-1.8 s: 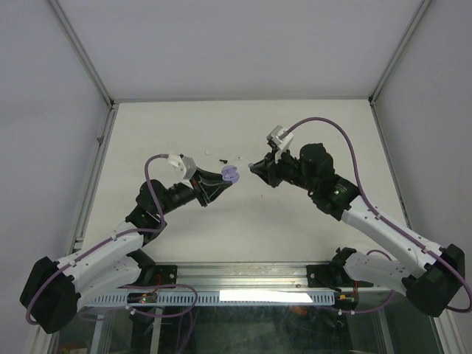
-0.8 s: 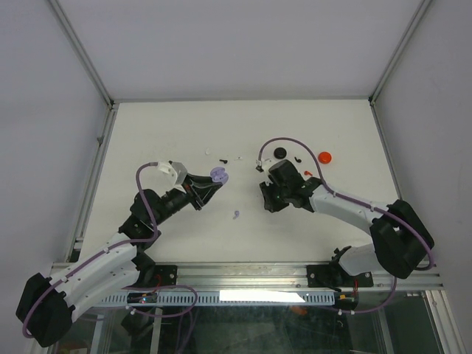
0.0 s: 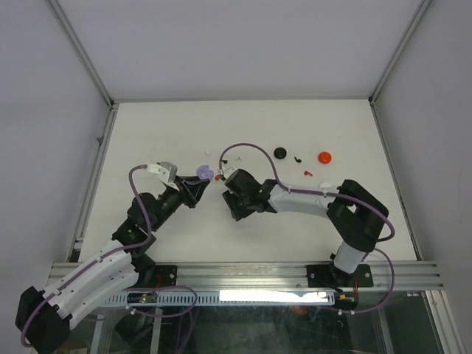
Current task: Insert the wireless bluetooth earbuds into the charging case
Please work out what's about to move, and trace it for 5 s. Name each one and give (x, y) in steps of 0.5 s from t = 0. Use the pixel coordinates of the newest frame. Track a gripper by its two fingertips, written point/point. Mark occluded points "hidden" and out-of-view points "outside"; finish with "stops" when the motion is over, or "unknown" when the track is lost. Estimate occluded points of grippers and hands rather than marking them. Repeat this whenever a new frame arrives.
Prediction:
purple charging case: (204, 173) (204, 173) (205, 174) (211, 176) (219, 179) (227, 183) (229, 186) (229, 185) (229, 184) stops
purple earbud: hidden hidden hidden hidden hidden (241, 176) (233, 183) stops
robot's left gripper: (204, 177)/(208, 179) (204, 178)/(208, 180) (204, 178)/(208, 180) (208, 178)/(212, 180) (218, 182)/(221, 186) (227, 186)/(229, 191) (228, 188)/(230, 193) (229, 188)/(230, 193) (229, 186)/(230, 191) stops
robot's right gripper: (234, 215)/(241, 211) (234, 212)/(240, 209) (237, 214)/(241, 211) (242, 204)/(244, 202) (245, 182)/(247, 180) (239, 177)/(240, 174) (231, 183)/(232, 180) (229, 185)/(230, 182) (229, 186)/(230, 182) (229, 191)/(231, 184) (229, 198)/(236, 178)

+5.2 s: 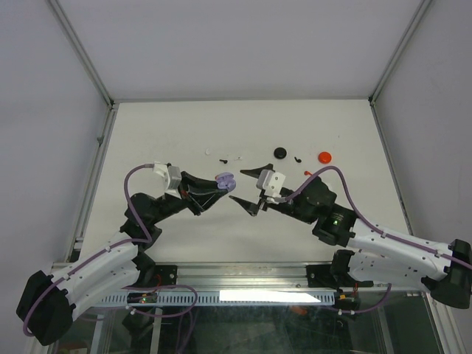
purple charging case: (226, 181) (225, 180) (224, 180) (225, 182) (227, 184) (232, 186) (232, 185) (229, 183) (209, 175) (181, 183) (175, 185)
robot's left gripper: (225, 184)/(227, 189) (224, 183)/(226, 187) (223, 182)/(226, 187) (223, 183)/(225, 188) (226, 188)/(228, 193) (231, 187)/(233, 192) (232, 186)/(234, 190) (230, 184)/(232, 187) (207, 177)/(210, 176) (179, 187)/(182, 185) (170, 190)/(178, 180)
robot's right gripper: (229, 195)/(239, 172) (225, 185)/(240, 164) (231, 181)/(247, 161) (237, 185)/(254, 164) (241, 177)/(252, 159) (230, 184)/(236, 175) (231, 186)/(233, 178) (238, 183)/(241, 172) (255, 183)/(269, 174) (263, 184)/(279, 176) (264, 183)/(281, 176)

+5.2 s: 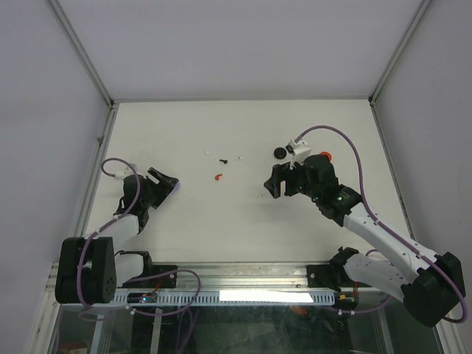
white charging case: hidden hidden (325, 189) (325, 189) (325, 189) (308, 189) hidden (247, 192) hidden hidden hidden
robot's left gripper: (166, 193)/(176, 180) (153, 185)/(169, 169) (142, 162)/(166, 157) (146, 166)/(170, 164) (148, 167)/(172, 166) (157, 169)/(179, 169) (180, 178)/(196, 179) (206, 183)/(216, 185) (222, 191)/(228, 193) (228, 193)/(230, 193) (230, 196)/(232, 196)
robot's right gripper: (265, 183)/(283, 176) (279, 180)/(300, 177) (306, 174)/(329, 178) (319, 178)/(339, 185) (317, 183)/(332, 188) (298, 187)/(309, 189) (259, 186)/(269, 180) (239, 198)/(242, 185) (229, 203)/(228, 188) stops

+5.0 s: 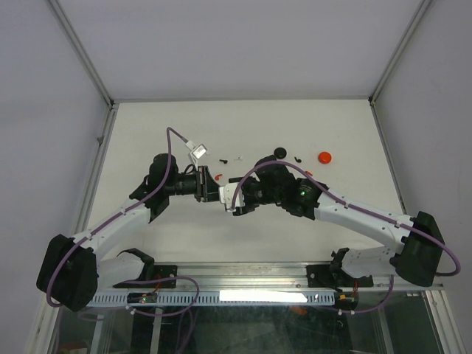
white charging case: hidden (226, 187) (220, 177) (220, 174) (223, 175) (226, 179) (231, 182) (233, 188) (232, 189) (231, 184) (230, 184)
robot's left gripper: (230, 196)/(232, 196) (224, 188)/(226, 189) (217, 176)/(217, 178) (218, 174)/(218, 177) (222, 177)/(222, 179) (219, 175)/(221, 189) (222, 172)/(227, 188) (230, 178)/(233, 189) (232, 184)/(233, 189) (229, 179)/(230, 184) (230, 179)/(231, 184)
robot's right gripper: (229, 204)/(227, 189) (231, 201)/(234, 178) (227, 193)/(236, 174) (224, 183)/(229, 171) (223, 181)/(225, 174) (231, 180)/(232, 175) (234, 185)/(235, 180) (235, 194)/(235, 189) (235, 196)/(236, 187) (232, 196)/(233, 184) (228, 190)/(228, 182)

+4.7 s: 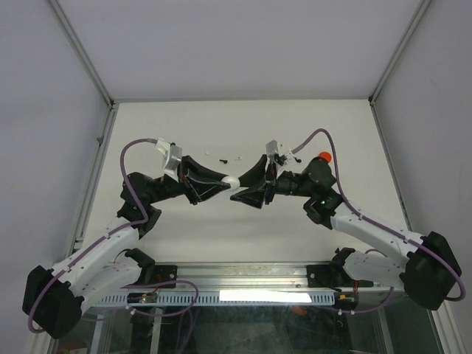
white charging case: (230, 183) (231, 184) (231, 186) (233, 189) (235, 192) (240, 194) (248, 189) (258, 184) (264, 183) (265, 184) (268, 184)
robot's left gripper: (230, 179)/(230, 183) (231, 180)/(231, 184) (228, 176)/(230, 193) (229, 177)/(233, 192) (227, 168)/(234, 181) (223, 164)/(235, 176) (224, 164)/(238, 173) (227, 152)/(244, 156) (239, 149)/(252, 156) (239, 158)/(247, 163) (241, 160)/(243, 161)
robot's right gripper: (230, 195)/(230, 183) (228, 188)/(228, 184) (229, 194)/(229, 189) (230, 194)/(230, 189) (232, 198)/(232, 193) (238, 200)/(239, 195) (243, 194)/(245, 189) (257, 189)/(259, 186) (261, 189)/(264, 185) stops

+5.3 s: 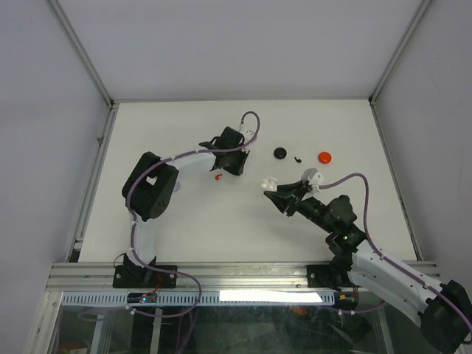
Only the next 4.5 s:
white charging case: (269, 184) (267, 190) (265, 191) (265, 192) (266, 192) (265, 192) (260, 190) (256, 184) (255, 177) (256, 176)
white earbud: hidden (221, 210) (220, 209) (220, 209) (219, 209) (220, 204) (222, 195) hidden (250, 172) (254, 172)
robot's left gripper: (241, 172)/(242, 173) (223, 205)/(225, 206) (215, 206)/(225, 208) (217, 205)/(226, 208) (218, 206)/(224, 208) (220, 205)/(223, 206) (224, 180)/(228, 180) (236, 169)/(239, 169) (244, 169)/(248, 170) (249, 165)/(253, 166)
robot's right gripper: (265, 190)/(268, 186) (264, 195)/(267, 191) (262, 198)/(265, 194) (263, 199)/(265, 195) (263, 199)/(266, 195) (262, 200)/(265, 196) (257, 195)/(259, 191) (252, 188)/(255, 184) (251, 180)/(254, 176) (251, 180)/(253, 176)

